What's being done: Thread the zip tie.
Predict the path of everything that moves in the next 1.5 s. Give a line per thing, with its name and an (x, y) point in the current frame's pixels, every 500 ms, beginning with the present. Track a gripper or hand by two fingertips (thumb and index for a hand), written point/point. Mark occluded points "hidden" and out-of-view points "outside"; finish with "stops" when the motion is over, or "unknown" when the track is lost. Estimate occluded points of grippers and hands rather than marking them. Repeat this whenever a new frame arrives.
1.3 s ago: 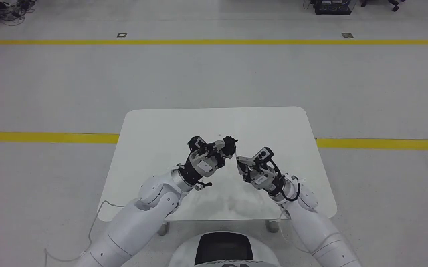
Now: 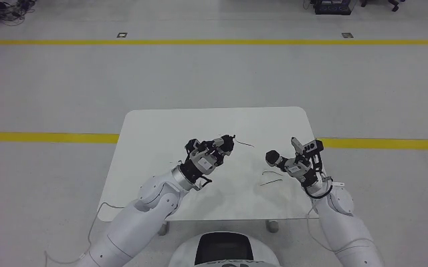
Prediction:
black zip tie: (243, 142) (236, 134) stops
robot's left gripper: (231, 138)/(231, 137) (225, 130)/(225, 129) stops
robot's right gripper: (295, 137)/(266, 154) (309, 133)/(277, 148) (320, 130)/(285, 144) (320, 130)/(285, 144)

